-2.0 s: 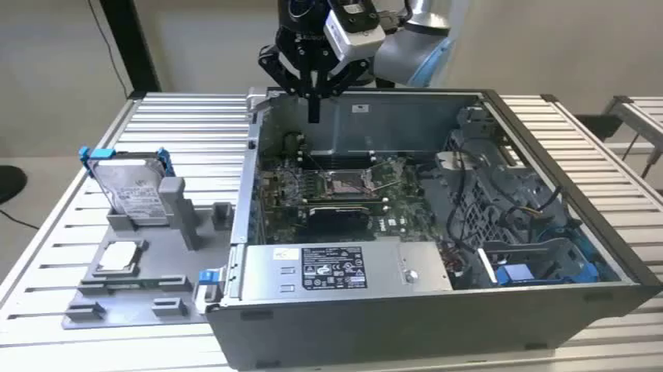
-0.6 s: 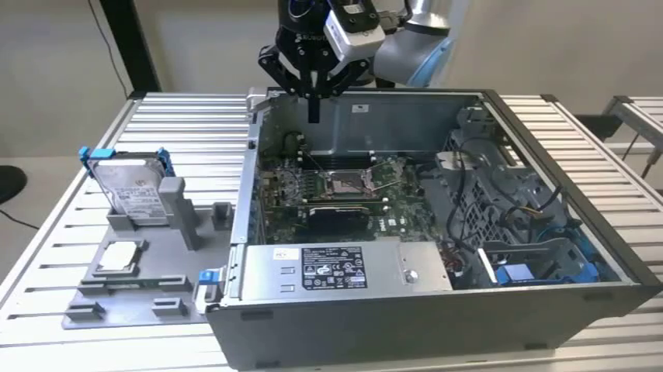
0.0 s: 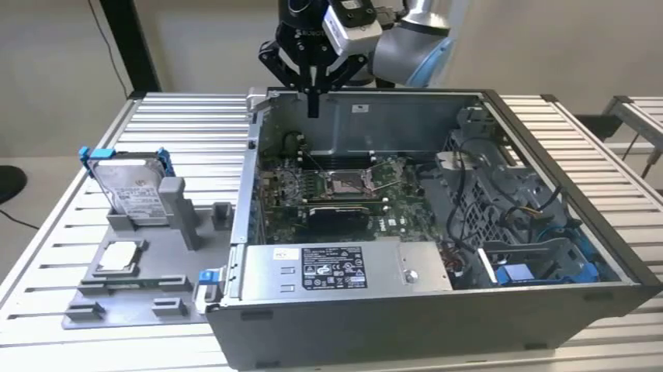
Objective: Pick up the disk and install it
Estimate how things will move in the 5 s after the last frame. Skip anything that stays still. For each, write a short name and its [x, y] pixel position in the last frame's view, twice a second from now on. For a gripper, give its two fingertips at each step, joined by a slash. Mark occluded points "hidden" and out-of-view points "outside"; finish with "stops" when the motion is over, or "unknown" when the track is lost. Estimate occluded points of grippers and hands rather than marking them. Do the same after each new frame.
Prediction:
gripper: [319, 111]/[319, 111] [314, 109]/[314, 109] [306, 109]/[306, 109] [297, 108]/[297, 108] [287, 108]/[287, 108] [278, 108]/[278, 108] [270, 108]/[270, 108] [265, 108]/[265, 108] [258, 109]/[258, 109] [245, 109]/[245, 109] [234, 110]/[234, 110]

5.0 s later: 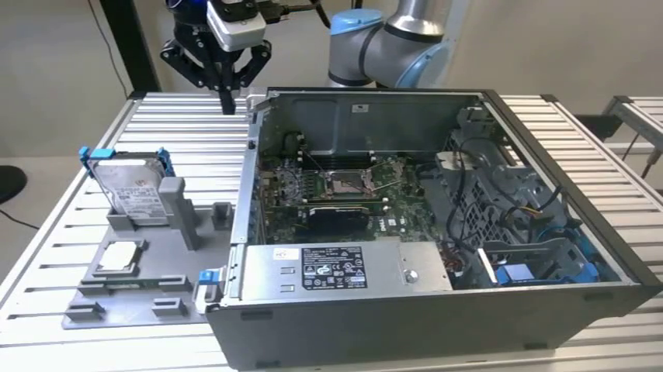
gripper: [234, 110]/[234, 110] [223, 110]/[223, 110] [212, 111]/[212, 111] [201, 111]/[201, 111] [188, 112]/[188, 112] [176, 113]/[176, 113] [164, 115]/[164, 115] [152, 117]/[152, 117] [142, 118]/[142, 118] [132, 119]/[132, 119] [121, 119]/[121, 119]

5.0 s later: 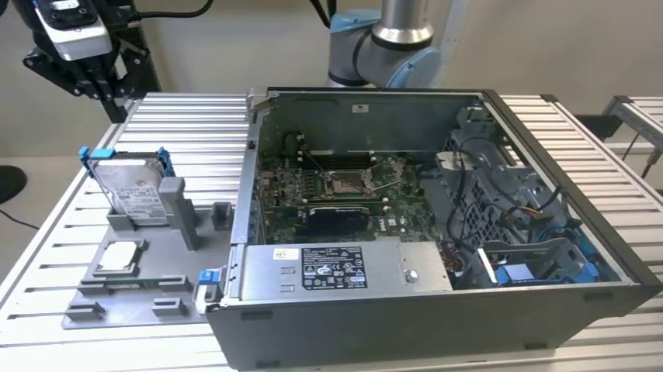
gripper: [121, 119]/[121, 119] [109, 119]/[109, 119] [98, 120]/[98, 120] [93, 121]/[93, 121] stops

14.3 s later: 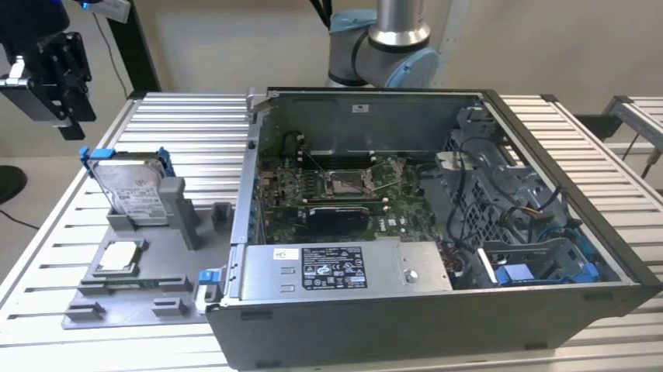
gripper: [84, 130]/[84, 130] [84, 130]/[84, 130] [90, 103]/[68, 144] [94, 108]/[73, 148] [95, 110]/[74, 151] [96, 113]/[76, 154] [98, 115]/[78, 156] [99, 116]/[80, 157] [100, 118]/[82, 160] [101, 120]/[84, 162] [103, 123]/[86, 165]

